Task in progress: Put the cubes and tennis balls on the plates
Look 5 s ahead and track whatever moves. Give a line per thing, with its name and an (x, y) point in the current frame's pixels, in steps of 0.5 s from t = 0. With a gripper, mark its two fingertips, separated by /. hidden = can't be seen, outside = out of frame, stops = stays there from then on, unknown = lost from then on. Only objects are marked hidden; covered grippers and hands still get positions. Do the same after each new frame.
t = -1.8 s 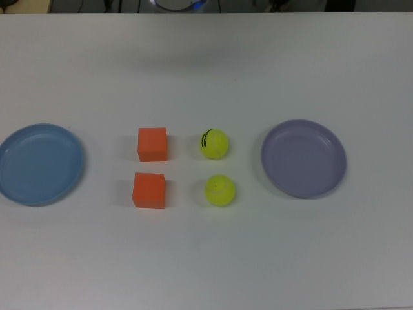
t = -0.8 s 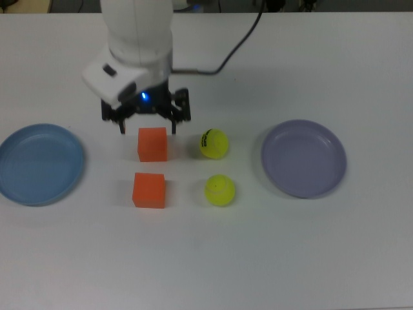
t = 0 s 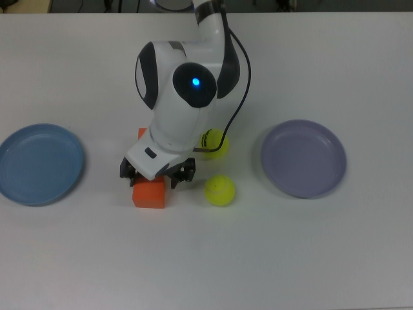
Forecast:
orange cube: (149, 191) (137, 196) (25, 169) stops
orange cube: (152, 145) hidden (152, 145) (152, 145) (152, 145) (152, 145) (152, 145) (103, 140) (61, 138) (50, 142) (51, 142)
gripper: (129, 182)/(168, 185) (119, 186)/(146, 190) (13, 153)/(41, 165) (8, 143)/(48, 163) (90, 110)/(131, 121) (133, 115)/(171, 120) (129, 135)/(165, 139) (120, 142)/(146, 145) (37, 126)/(66, 134) (41, 134)/(83, 145) (124, 156)/(168, 158)

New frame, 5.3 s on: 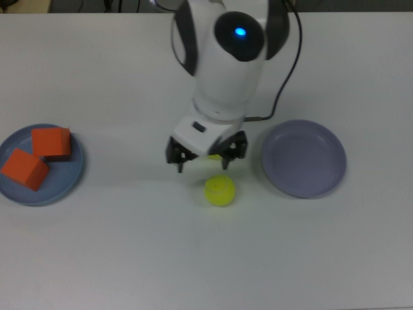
yellow tennis ball: (220, 191) (220, 191) (217, 192) (272, 174) (281, 154) (276, 160) stops
yellow tennis ball with black logo: (214, 144) (214, 144) (214, 144) (214, 144) (214, 144) (214, 144) (214, 144) (213, 146) (215, 150) (242, 149) (291, 137)
gripper: (176, 169)/(217, 167) (201, 186)/(238, 182) (199, 193)/(225, 190) (252, 174)/(279, 172) (264, 156)/(289, 154) (260, 153)/(297, 153) (188, 126)/(223, 129) (188, 131)/(221, 133) (191, 152)/(218, 153) (228, 157)/(255, 156) (273, 146)/(297, 144)

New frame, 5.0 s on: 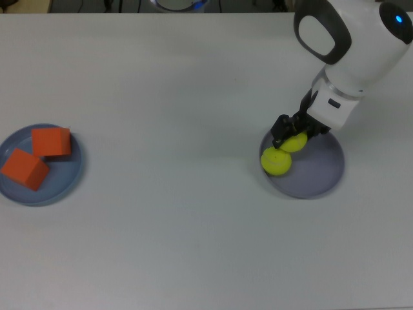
gripper: (273, 146)/(297, 144) (271, 145)/(303, 142) (253, 120)/(296, 121) (139, 75)/(189, 79) (78, 38)/(133, 41) (72, 34)/(126, 39) (62, 28)/(117, 36) (57, 2)/(111, 14) outside/(104, 9) outside/(101, 1) outside

